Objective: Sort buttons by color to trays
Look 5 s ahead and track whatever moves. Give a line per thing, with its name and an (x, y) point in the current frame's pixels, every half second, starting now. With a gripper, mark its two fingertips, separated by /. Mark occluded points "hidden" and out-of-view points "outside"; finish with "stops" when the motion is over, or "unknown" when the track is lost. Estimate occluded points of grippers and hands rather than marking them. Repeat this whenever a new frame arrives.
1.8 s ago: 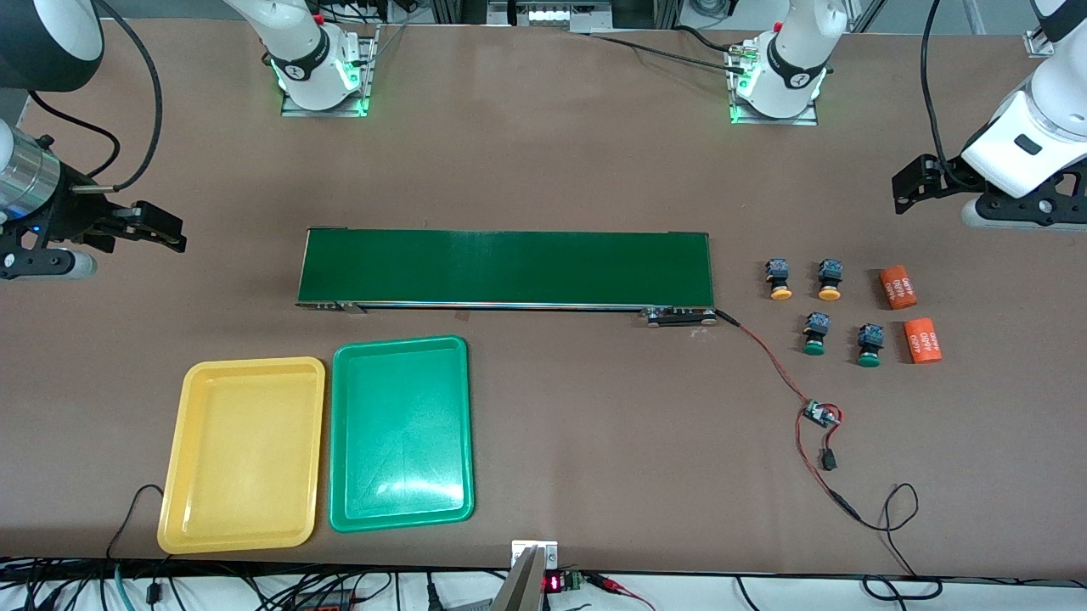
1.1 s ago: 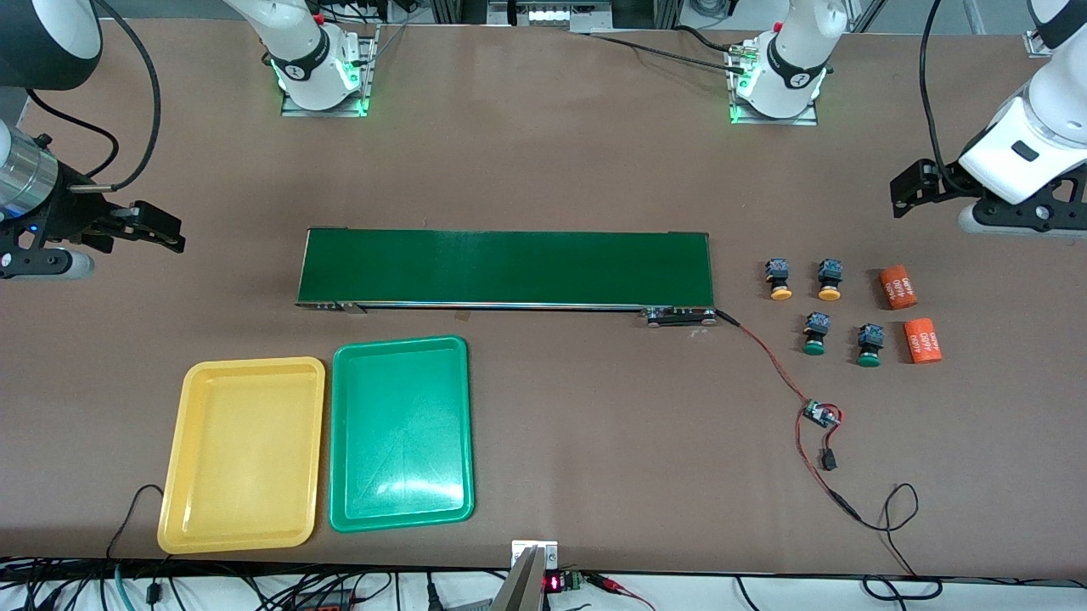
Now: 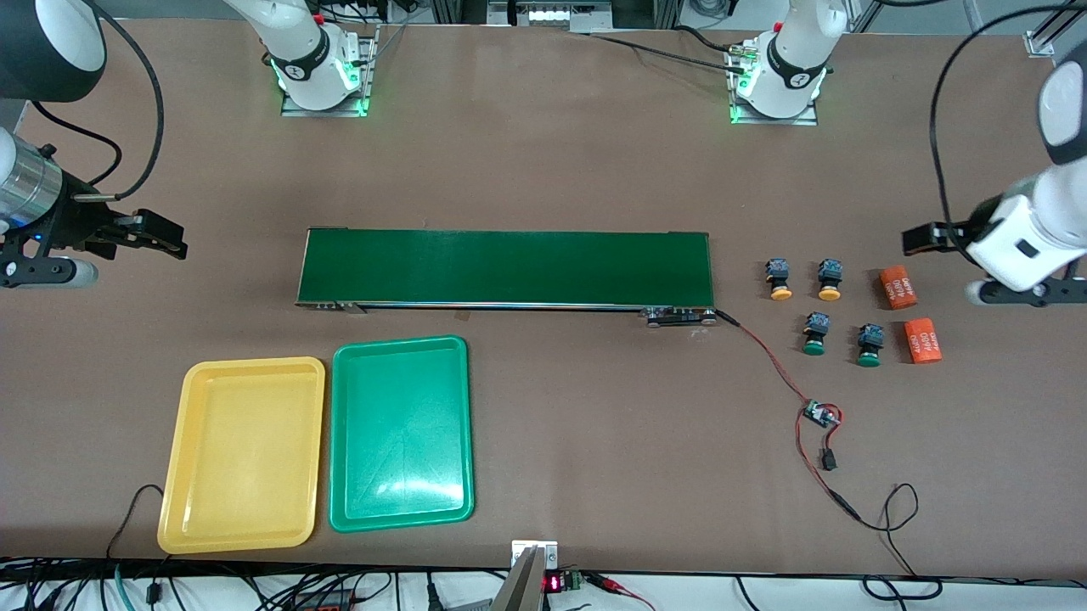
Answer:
orange cylinder: (897, 287) (897, 287) (897, 287) (897, 287) (887, 284) (876, 281) (856, 277) (723, 262) (661, 262) (651, 268) (645, 269)
robot's left gripper: (909, 250)/(974, 248) (942, 272)/(999, 267) (906, 276)/(953, 271) (882, 285)/(923, 281) (885, 294)/(907, 292) (902, 285)/(927, 284) (843, 262)/(871, 271) (707, 232)/(723, 253) (661, 248)/(664, 272) (653, 253)/(655, 276) (657, 249)/(660, 293)
robot's right gripper: (117, 254)/(181, 253) (118, 254)/(183, 254) (118, 255)/(183, 254) (119, 255)/(183, 255) (118, 255)/(183, 255) (120, 256)/(184, 256) (121, 257)/(185, 257) (121, 257)/(185, 257) (115, 257)/(180, 258) (98, 255)/(163, 262) (78, 256)/(144, 267)

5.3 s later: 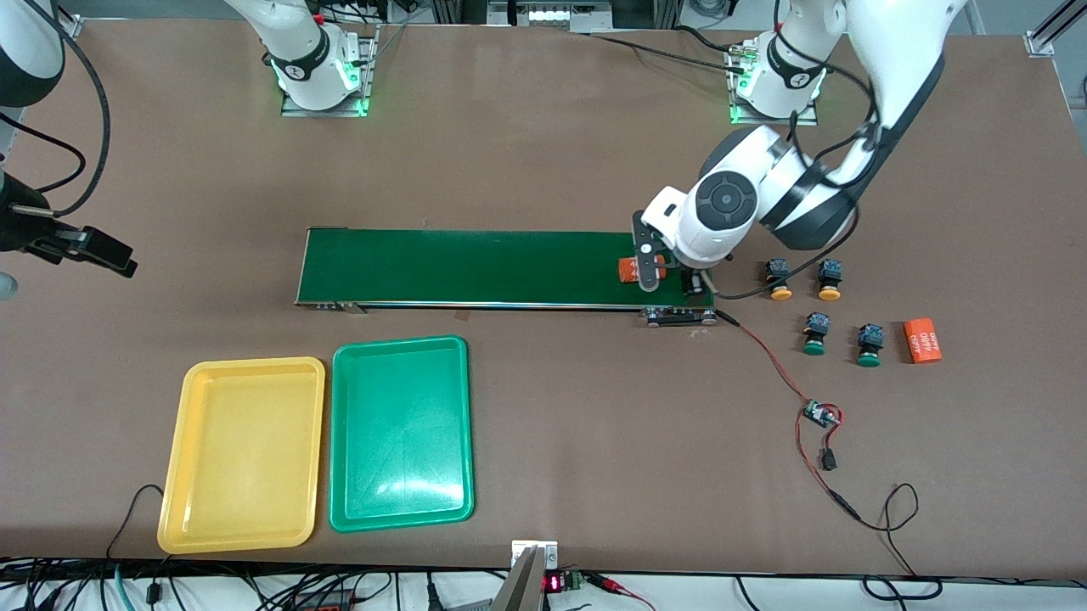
orange cylinder: (640, 268) (631, 266) (620, 266) (610, 266) (599, 266) (590, 266) (580, 265) (571, 265) (561, 265) (551, 265) (541, 265)
robot's left gripper: (679, 242)/(687, 288) (733, 228)/(773, 270) (800, 258)/(860, 286) (854, 252)/(924, 258) (853, 304)/(912, 303) (814, 331)/(864, 330) (786, 324)/(830, 327) (793, 326)/(837, 331) (799, 327)/(826, 331) (795, 322)/(816, 326) (686, 269)/(706, 272)
robot's right gripper: (64, 259)/(130, 271) (61, 261)/(127, 273) (59, 261)/(125, 274) (57, 261)/(123, 274) (57, 258)/(122, 271) (75, 265)/(138, 278) (92, 271)/(154, 283) (94, 273)/(156, 284) (94, 273)/(158, 283) (99, 274)/(162, 284) (114, 266)/(174, 275)

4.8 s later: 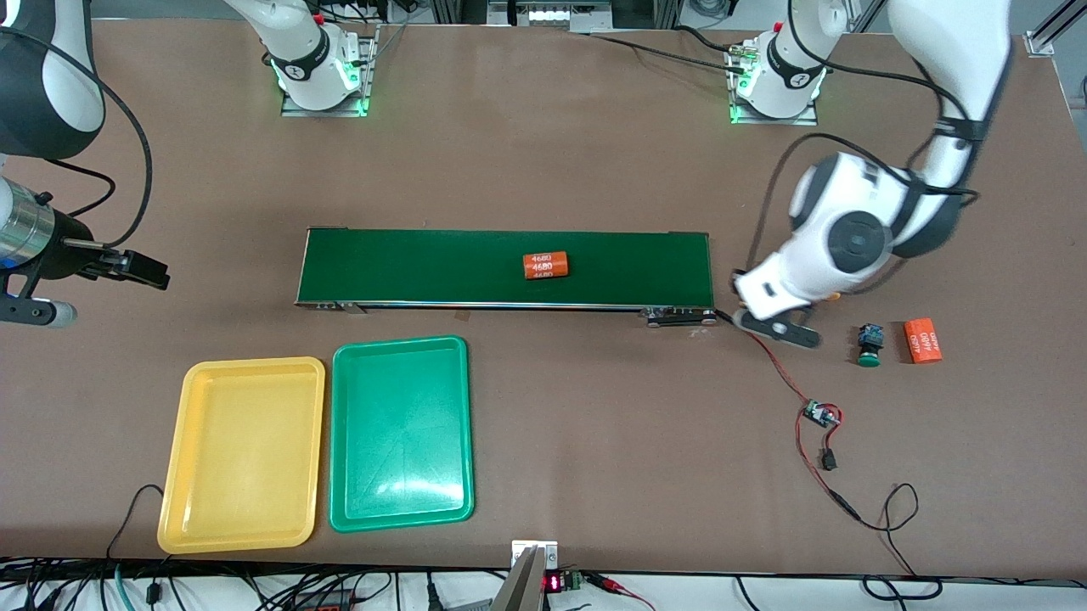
orange cylinder: (545, 265) (534, 265) (525, 265) (513, 265) (504, 265) (494, 265) (483, 265) (473, 265) (463, 265) (452, 263) (442, 263)
green push button: hidden hidden hidden (642, 266) (632, 266) (622, 266) (611, 266) (601, 266) (590, 266) (581, 266) (571, 266)
green push button: (870, 345) (870, 345) (870, 345) (870, 345) (870, 345) (870, 345) (870, 345) (870, 345) (867, 349) (812, 322) hidden
robot's left gripper: (740, 295)/(760, 301) (650, 248)/(670, 250) (641, 258)/(669, 259) (691, 267)/(742, 264) (825, 295)/(878, 298) (873, 333)/(924, 341) (854, 334)/(901, 342) (848, 328)/(879, 334) (858, 336)/(878, 340) (779, 298)/(800, 303) (678, 261)/(699, 263)
robot's right gripper: (101, 274)/(164, 283) (111, 262)/(171, 271) (86, 259)/(147, 271) (95, 263)/(154, 274) (96, 264)/(155, 275) (95, 264)/(154, 275) (97, 264)/(156, 275) (94, 259)/(152, 270) (99, 253)/(155, 263) (117, 246)/(173, 252) (159, 214)/(211, 218)

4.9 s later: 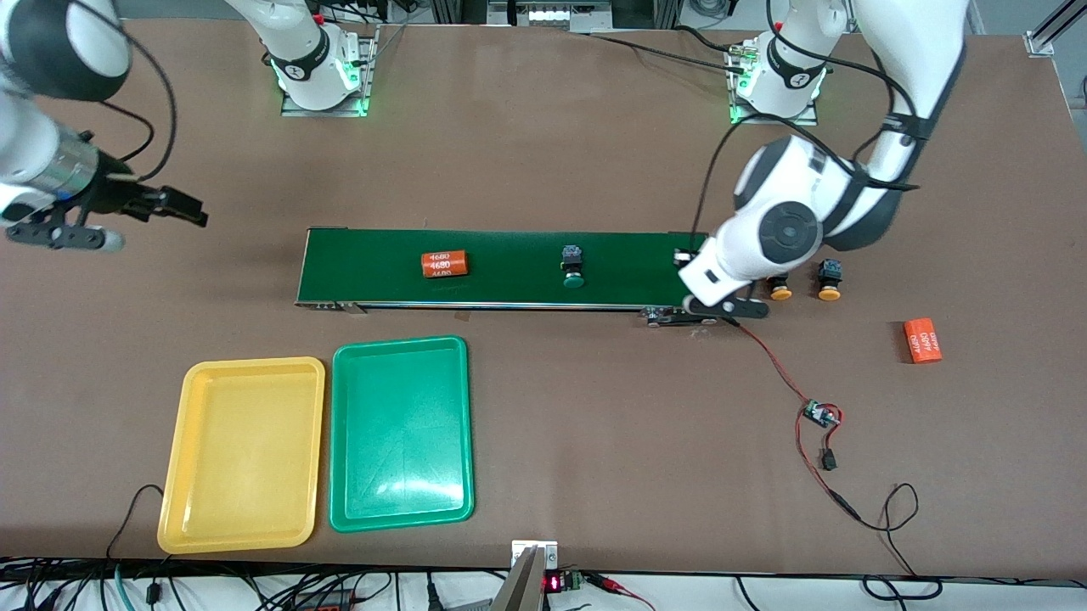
orange cylinder: (443, 263) (433, 263) (424, 263) (415, 263) (405, 263) (396, 263) (387, 263) (376, 263) (367, 263) (358, 263) (348, 263)
orange cylinder: (922, 339) (922, 339) (922, 339) (922, 339) (922, 339) (922, 340) (923, 342) (923, 346) (893, 331) (808, 295) (701, 275)
green push button: (572, 266) (562, 265) (553, 265) (544, 265) (534, 265) (524, 265) (515, 265) (505, 265) (496, 265) (486, 265) (477, 265)
green push button: hidden hidden (640, 270) (632, 270) (622, 270) (614, 270) (605, 270) (595, 270) (586, 270) (576, 270) (566, 270)
robot's left gripper: (686, 265)/(706, 266) (643, 256)/(662, 256) (629, 256)/(664, 257) (709, 277)/(760, 277) (856, 316)/(909, 314) (905, 335)/(958, 339) (899, 337)/(948, 340) (903, 340)/(929, 341) (879, 330)/(904, 333) (787, 279)/(811, 291) (681, 254)/(695, 275)
robot's right gripper: (152, 217)/(204, 221) (245, 204)/(296, 210) (338, 221)/(386, 226) (366, 228)/(413, 233) (377, 235)/(425, 238) (386, 246)/(435, 245) (405, 245)/(453, 246) (429, 249)/(475, 252) (434, 253)/(481, 256) (446, 252)/(492, 254) (446, 256)/(489, 257)

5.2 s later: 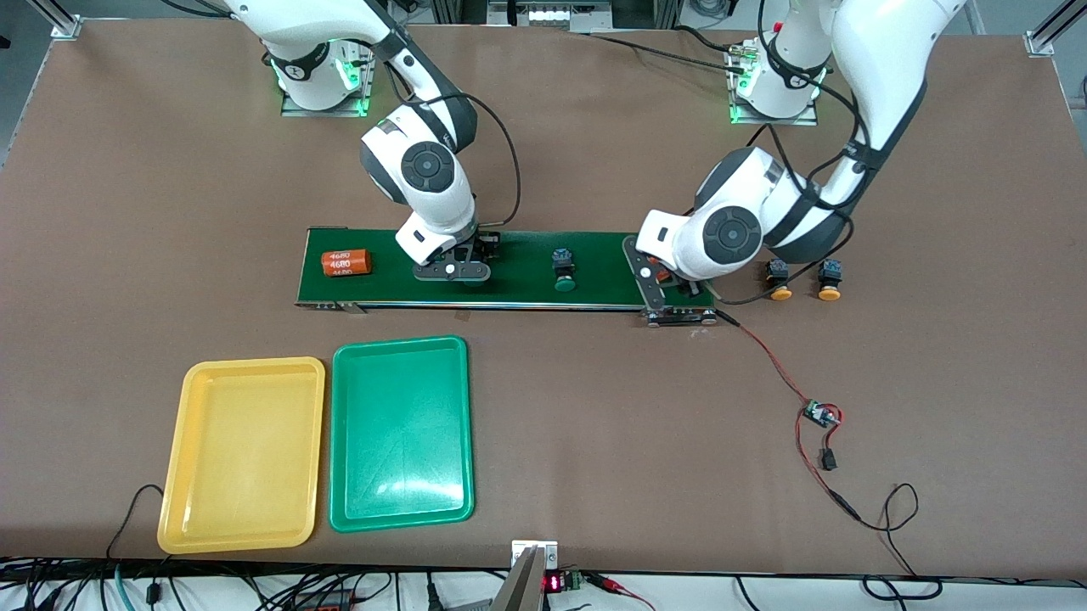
orange cylinder: (345, 263) (335, 263) (326, 263) (323, 263) hidden hidden (251, 297) hidden hidden (251, 297) (251, 297)
orange cylinder: (664, 268) (658, 267) (648, 261) (640, 260) (630, 260) (621, 260) (612, 260) (602, 260) (592, 260) (582, 260) (574, 260)
green push button: (474, 265) hidden hidden hidden hidden (389, 384) (390, 390) stops
green push button: (562, 270) (553, 270) (544, 269) (534, 268) (525, 268) (516, 268) (507, 268) (497, 268) (487, 268) (477, 268) (469, 268)
yellow push button: (778, 278) (778, 278) (778, 278) hidden (778, 278) (778, 278) (778, 278) (780, 281) (779, 287) (696, 273) (660, 272)
robot's left gripper: (661, 252)/(671, 275) (661, 249)/(666, 281) (682, 254)/(695, 300) (758, 261)/(802, 295) (791, 262)/(844, 271) (762, 270)/(807, 277) (754, 265)/(796, 271) (765, 274)/(784, 277) (767, 271)/(787, 274) (683, 261)/(702, 264) (645, 258)/(668, 260)
robot's right gripper: (450, 259)/(484, 259) (451, 266)/(470, 267) (381, 291)/(404, 293) (335, 351)/(357, 350) (345, 392)/(364, 390) (382, 391)/(400, 388) (360, 392)/(403, 387) (330, 384)/(378, 379) (306, 331)/(358, 329) (338, 268)/(389, 266) (405, 250)/(453, 248)

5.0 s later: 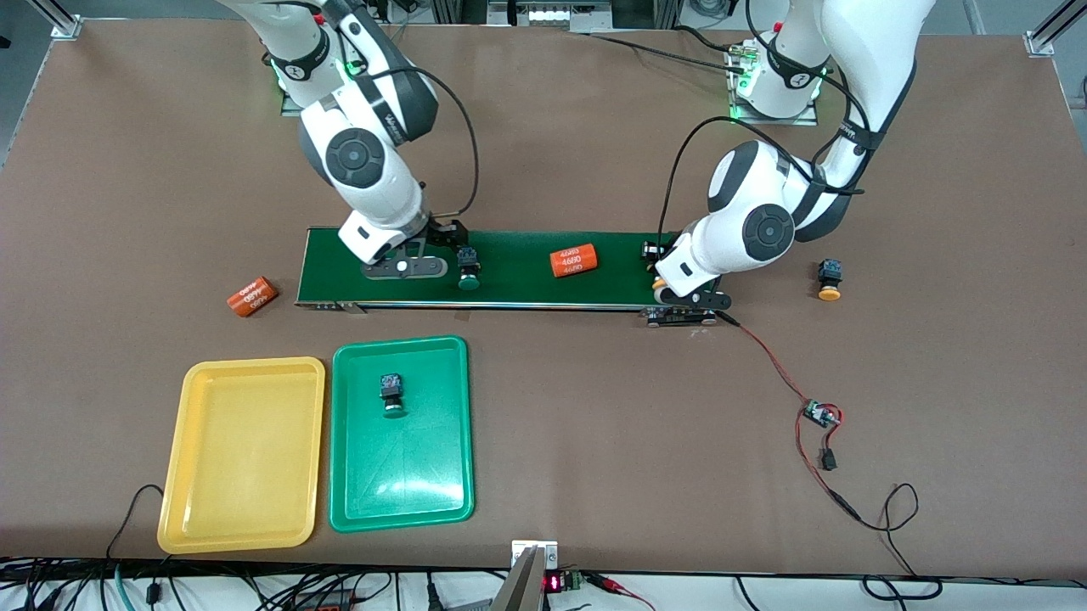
orange cylinder: (574, 260) (563, 260) (553, 261) (544, 260) (534, 260) (525, 260) (516, 260) (504, 260) (494, 260) (483, 260) (476, 260)
green push button: (469, 268) (460, 268) hidden hidden hidden (430, 373) (431, 384) stops
yellow push button: (659, 272) (650, 270) (638, 268) (629, 268) (619, 268) (610, 268) (600, 268) (589, 268) (579, 268) (568, 268) (560, 268)
yellow push button: (829, 280) (829, 280) (829, 280) hidden hidden hidden hidden (759, 275) (719, 273) (679, 271) (649, 270)
robot's left gripper: (645, 258)/(669, 261) (661, 266)/(706, 269) (791, 291)/(841, 290) (809, 261)/(856, 267) (805, 270)/(849, 275) (806, 268)/(842, 273) (821, 265)/(840, 268) (749, 258)/(768, 262) (670, 263)/(689, 268) (647, 255)/(666, 259) (656, 261)/(701, 270)
robot's right gripper: (407, 250)/(455, 249) (431, 263)/(476, 261) (434, 273)/(462, 272) (421, 293)/(442, 293) (391, 346)/(413, 344) (420, 387)/(440, 385) (412, 395)/(445, 392) (358, 390)/(407, 389) (272, 335)/(327, 337) (181, 263)/(242, 268) (169, 239)/(229, 243)

